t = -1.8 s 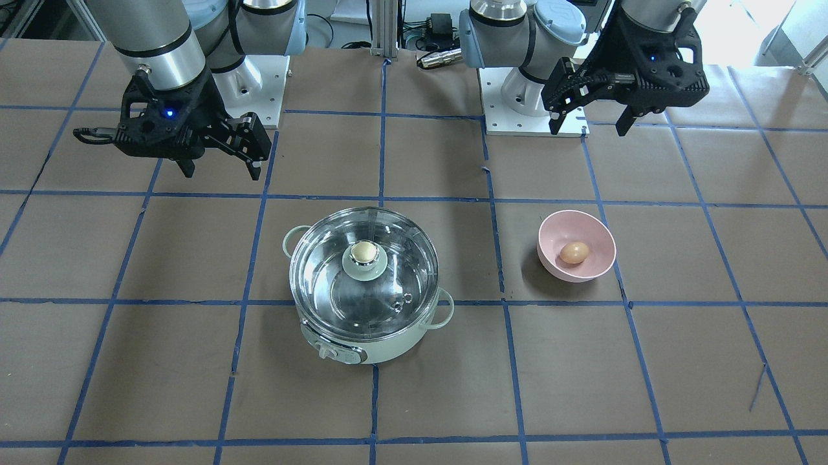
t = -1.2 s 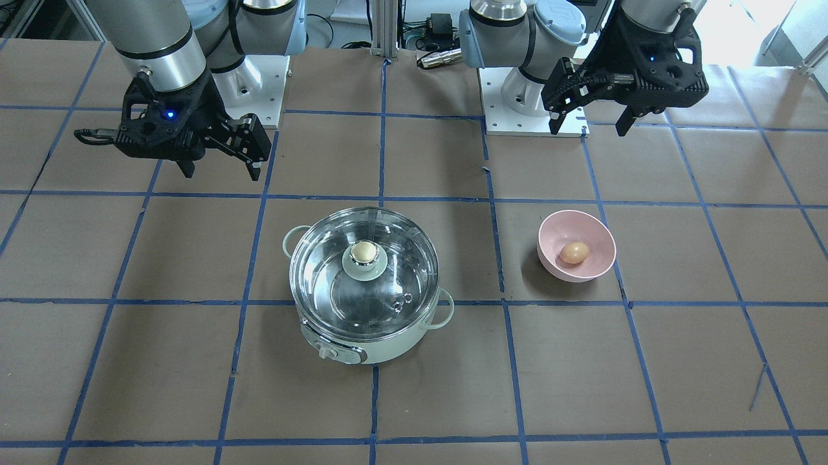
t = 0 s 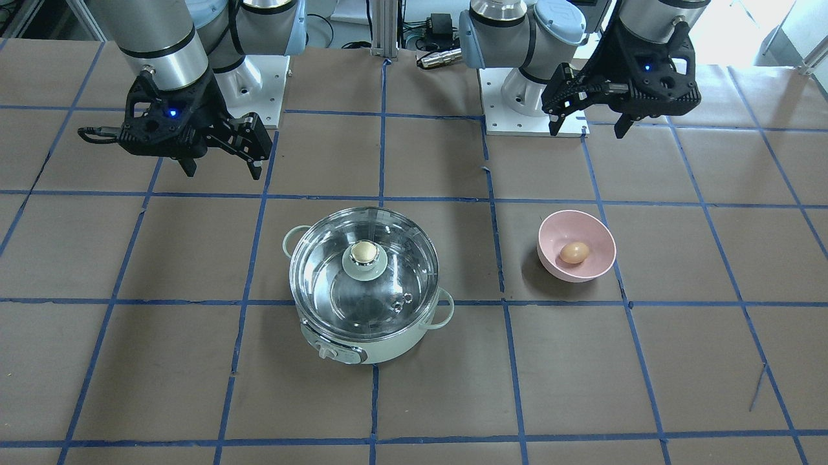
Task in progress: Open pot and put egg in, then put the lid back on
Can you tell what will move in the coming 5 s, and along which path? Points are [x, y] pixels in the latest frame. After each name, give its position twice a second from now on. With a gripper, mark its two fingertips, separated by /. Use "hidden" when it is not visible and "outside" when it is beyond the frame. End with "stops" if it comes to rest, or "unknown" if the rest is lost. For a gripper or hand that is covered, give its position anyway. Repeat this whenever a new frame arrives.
robot's left gripper: [613, 135]/[553, 132] [613, 140]/[554, 137] [620, 171]/[568, 169] [611, 201]/[563, 197] [606, 215]/[559, 210] [602, 224]/[558, 212] [602, 237]/[561, 216] [596, 246]/[561, 218] [596, 264]/[565, 230] [592, 271]/[566, 235] [591, 271]/[566, 235]
robot's right gripper: [256, 176]/[196, 173] [259, 176]/[200, 173] [260, 178]/[202, 175] [261, 186]/[203, 183] [261, 196]/[202, 193] [261, 196]/[202, 193] [261, 196]/[202, 193] [262, 196]/[204, 193] [262, 197]/[204, 194] stops

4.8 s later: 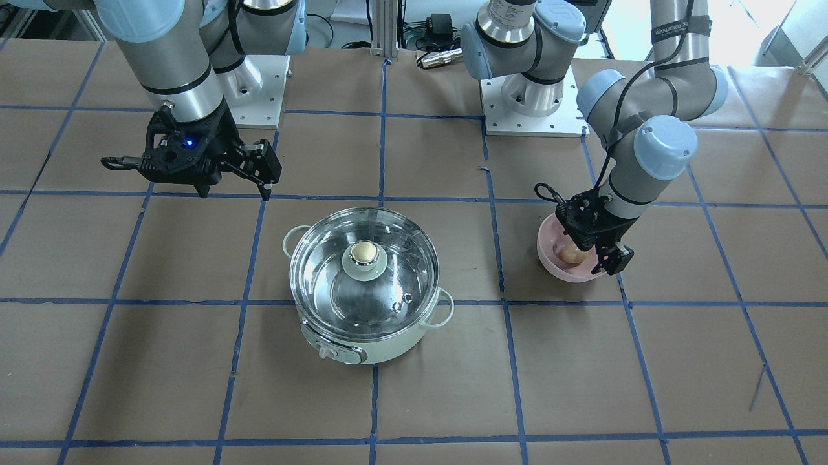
robot's left gripper: [592, 271]/[566, 235] [587, 269]/[562, 234] [579, 271]/[556, 235] [577, 272]/[554, 236] [576, 273]/[553, 237] [581, 274]/[558, 238] [586, 278]/[562, 242] [584, 277]/[561, 242] [581, 276]/[560, 243] [579, 275]/[561, 247] [576, 271]/[564, 252]

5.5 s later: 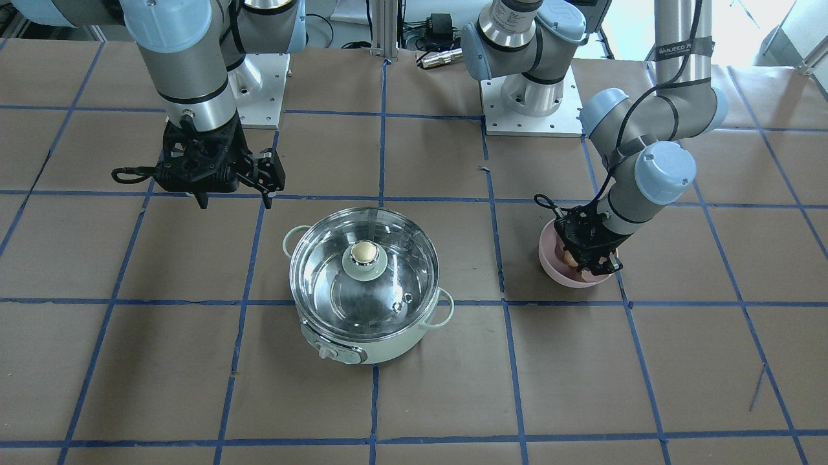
brown egg: [573, 257] [587, 246] [598, 236] [580, 232] [562, 228] [543, 225] [523, 223] [505, 221] stops
robot's left gripper: [577, 269]/[566, 251] [595, 261]/[582, 243] [603, 247]/[586, 229] [600, 244]/[580, 228] [579, 238]/[555, 225] [540, 229]/[513, 221] [514, 226]/[487, 221] stops
robot's right gripper: [267, 206]/[208, 205] [267, 206]/[208, 205] [267, 209]/[209, 208] [260, 210]/[200, 208] [250, 211]/[188, 209] [227, 204]/[163, 200] [216, 202]/[152, 198] [212, 195]/[148, 189] [224, 190]/[162, 186] stops

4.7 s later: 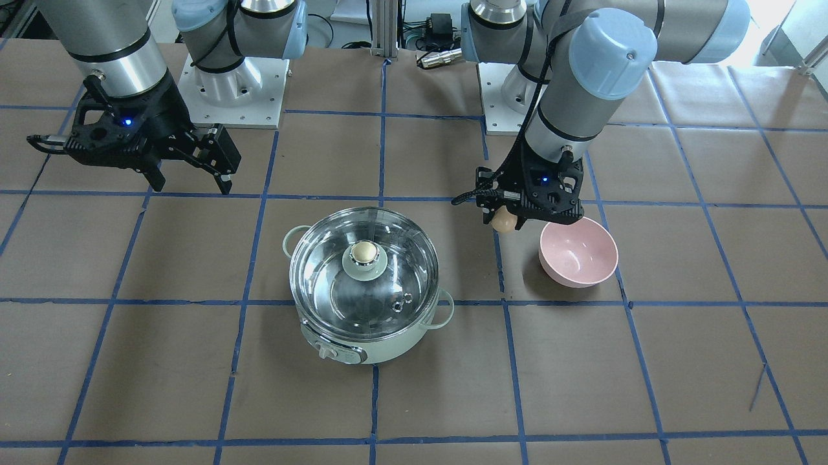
brown egg: [505, 221] [505, 221] [505, 221] [505, 221] [505, 221] [506, 221] [507, 220] [507, 219] [506, 219] [477, 229] [449, 240]
glass pot lid: [364, 271] [364, 271] [364, 271] [364, 271] [364, 271] [364, 271] [364, 272] [361, 272] [334, 268] [271, 254] [209, 240]
robot's left gripper: [513, 225]/[486, 220] [513, 225]/[486, 220] [513, 225]/[486, 220] [512, 225]/[486, 220] [513, 225]/[486, 220] [514, 225]/[487, 219] [515, 225]/[488, 219] [515, 224]/[488, 219] [516, 225]/[489, 219] [513, 226]/[486, 220] [476, 244]/[448, 238]
robot's right gripper: [225, 192]/[163, 188] [227, 192]/[166, 188] [282, 212]/[223, 207] [358, 240]/[302, 234] [381, 255]/[327, 249] [387, 259]/[335, 253] [392, 257]/[345, 251] [381, 258]/[351, 255] [351, 250]/[321, 246] [281, 231]/[248, 227] [215, 216]/[180, 213]

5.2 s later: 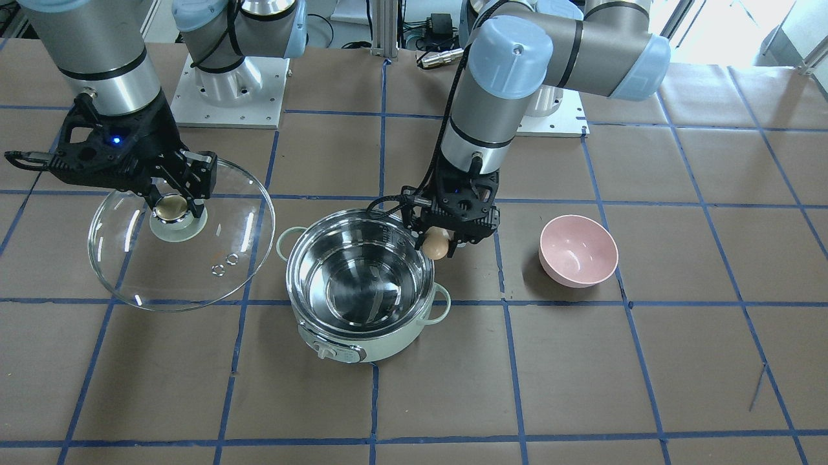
brown egg: [436, 244] [384, 264] [368, 280] [359, 294] [359, 301] [362, 311] [368, 322] stops
glass pot lid: [181, 234] [163, 233] [166, 232] [170, 232] [171, 232] [172, 231] [187, 234] [248, 248] [308, 262] [339, 265] [355, 265]
robot's left gripper: [445, 254]/[418, 247] [393, 272]/[366, 265] [378, 294]/[351, 286] [367, 302]/[341, 295] [366, 305]/[341, 297] [373, 303]/[333, 291] [409, 289]/[358, 277] [519, 228]/[461, 220] [572, 153]/[508, 148] [601, 139]/[535, 137] [614, 142]/[550, 142]
robot's right gripper: [198, 214]/[162, 210] [179, 212]/[143, 209] [175, 212]/[139, 210] [182, 211]/[147, 210] [184, 210]/[149, 209] [184, 211]/[149, 210] [188, 209]/[153, 209] [228, 211]/[195, 209] [320, 240]/[289, 236] [359, 247]/[329, 243] [371, 246]/[342, 242]

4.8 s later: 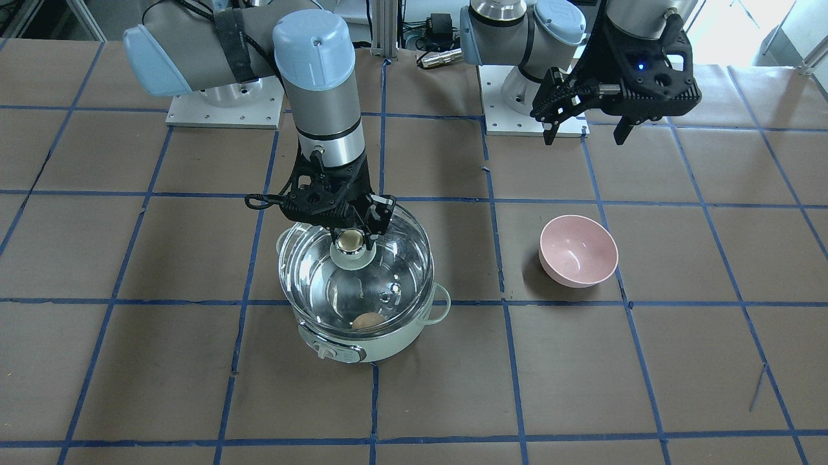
robot's right gripper: [368, 246]/[339, 242] [372, 246]/[344, 241] [376, 245]/[347, 240] [376, 246]/[348, 241] [377, 248]/[349, 244] [377, 248]/[348, 244] [376, 249]/[348, 244] [375, 249]/[346, 244] [376, 249]/[343, 244] [355, 252]/[315, 248] [299, 239]/[239, 231]

